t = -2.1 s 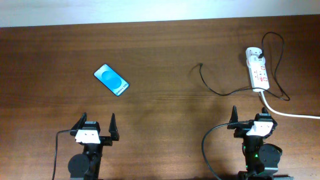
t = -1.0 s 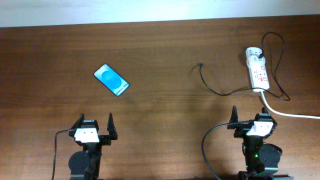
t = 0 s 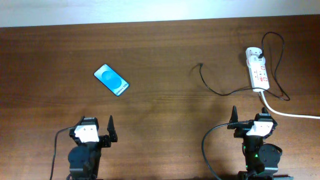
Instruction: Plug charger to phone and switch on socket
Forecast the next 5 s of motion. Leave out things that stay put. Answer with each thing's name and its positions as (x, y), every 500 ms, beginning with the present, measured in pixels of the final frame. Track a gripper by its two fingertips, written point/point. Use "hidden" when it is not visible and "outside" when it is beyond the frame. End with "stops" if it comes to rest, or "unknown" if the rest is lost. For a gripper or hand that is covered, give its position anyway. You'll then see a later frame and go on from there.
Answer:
robot's left gripper: (85, 119)/(111, 117) (78, 106)/(105, 101) (97, 79)/(119, 71) (93, 68)/(114, 54) (100, 76)/(120, 63) (103, 83)/(120, 70) (102, 87)/(118, 73) (104, 89)/(119, 76) (105, 88)/(118, 77) (107, 87)/(125, 77) (109, 86)/(123, 79)

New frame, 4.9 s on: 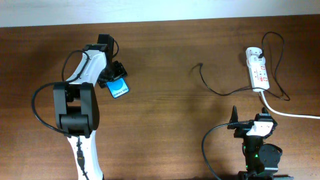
blue-screen smartphone: (114, 82) (114, 82) (116, 84) (121, 86) (123, 88) (142, 88) (154, 84) (155, 82) stops
robot's left gripper: (109, 86)/(123, 78) (109, 86)/(124, 79) (110, 88)/(125, 81) (116, 92)/(131, 84) (118, 94)/(133, 85) (136, 93)/(151, 83) (151, 88)/(163, 75) (150, 87)/(162, 75) (150, 84)/(162, 73) stops
robot's right gripper: (235, 107)/(262, 108) (235, 107)/(262, 108) (235, 107)/(262, 108) (235, 107)/(262, 108) (235, 107)/(262, 108) (235, 107)/(262, 108) (235, 107)/(262, 108) (235, 107)/(262, 108) (213, 115)/(223, 113) (217, 108)/(231, 117) (161, 104)/(183, 105)

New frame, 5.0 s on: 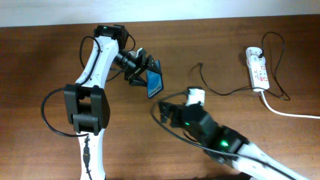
blue-screen smartphone: (154, 80) (154, 80) (153, 78) (159, 84) (186, 88) (196, 98) (189, 105) (166, 103) (150, 94) (145, 93) (143, 95)
robot's left gripper: (149, 84)/(162, 73) (149, 85)/(162, 74) (149, 83)/(161, 72) (148, 80)/(162, 66) (133, 49)/(148, 44) (39, 111)/(90, 135) (98, 91)/(116, 79) (120, 98)/(133, 84) (130, 102)/(137, 84) (135, 102)/(137, 87) (139, 96)/(138, 86)
robot's right gripper: (161, 104)/(183, 105) (146, 83)/(162, 85) (156, 82)/(157, 83) (161, 88)/(162, 88) (192, 95)/(193, 95) (203, 104)/(203, 104) (196, 110)/(197, 110) (174, 105)/(174, 105) (156, 94)/(156, 94) (153, 94)/(153, 94) (151, 97)/(151, 97)

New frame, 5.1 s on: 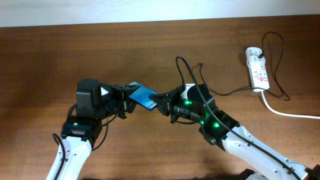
blue-screen smartphone: (143, 96) (140, 95) (135, 99) (131, 101) (132, 102) (135, 100) (141, 95) (146, 91) (146, 92) (147, 92) (147, 95)
black charger cable: (257, 88) (257, 88) (257, 88) (257, 88) (257, 88) (257, 88) (257, 88) (257, 88) (257, 89) (251, 92) (251, 92)
robot's left gripper: (139, 96)/(138, 86) (143, 93)/(143, 91) (133, 101)/(133, 100) (131, 100)/(131, 100) (132, 101)/(132, 100) (134, 92)/(134, 92) (146, 89)/(147, 89) (147, 90)/(147, 89) (147, 91)/(147, 90) (147, 91)/(147, 91) (147, 93)/(147, 93)
robot's right gripper: (151, 97)/(151, 97) (151, 96)/(151, 96) (153, 93)/(161, 110) (179, 103)/(195, 120) (178, 101)/(200, 111) (200, 88)/(224, 98) (197, 67)/(222, 75) (197, 67)/(210, 71) (200, 80)/(202, 81) (185, 92)/(194, 93) (180, 90)/(201, 91)

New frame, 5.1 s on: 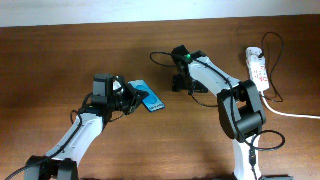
blue-screen smartphone: (147, 96) (142, 94) (142, 94) (142, 94) (142, 93) (143, 89) (144, 86) (143, 77) (143, 71) stops
black charger cable: (251, 92) (251, 92) (250, 92) (251, 92) (251, 92) (251, 91) (251, 89) (244, 98) (237, 104) (233, 103) (231, 103)
robot's left gripper: (147, 95)/(148, 94) (143, 93)/(143, 93) (143, 93)/(144, 93) (143, 93)/(144, 93) (143, 93)/(144, 93) (143, 93)/(143, 92) (145, 89)/(145, 88) (145, 72)/(145, 72) (145, 70)/(145, 70) stops
robot's right gripper: (180, 90)/(201, 91) (180, 92)/(202, 94) (183, 90)/(201, 91) (184, 88)/(195, 88) (185, 94)/(191, 94) (190, 91)/(190, 91) (202, 81)/(202, 81) (171, 116)/(171, 116) (160, 110)/(160, 110) (153, 110)/(153, 110) (152, 108)/(152, 108)

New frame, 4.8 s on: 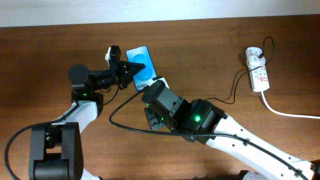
blue-screen smartphone: (142, 68) (142, 69) (142, 69) (142, 70) (142, 70) (143, 70) (144, 70) (143, 67) (142, 66) (138, 63) (137, 62)
black charger cable: (231, 103) (231, 103) (231, 103) (231, 103) (231, 103) (230, 103) (229, 102) (228, 102) (228, 102) (227, 102) (225, 101)
robot's left gripper: (144, 67)/(144, 67) (145, 69)/(145, 68) (145, 69)/(145, 68) (145, 70)/(145, 69) (143, 66)/(143, 66) (141, 63)/(141, 63) (148, 70)/(148, 70) (146, 66)/(146, 66) (145, 66)/(145, 66) (140, 63)/(140, 63) (140, 62)/(140, 62)
robot's right gripper: (152, 109)/(152, 109) (151, 108)/(152, 108) (152, 108)/(152, 108) (153, 109)/(153, 109) (154, 105)/(154, 105) (147, 100)/(148, 100) (142, 103)/(160, 97) (149, 115)/(175, 104) (153, 103)/(181, 100) (152, 100)/(181, 97) (142, 106)/(165, 99)

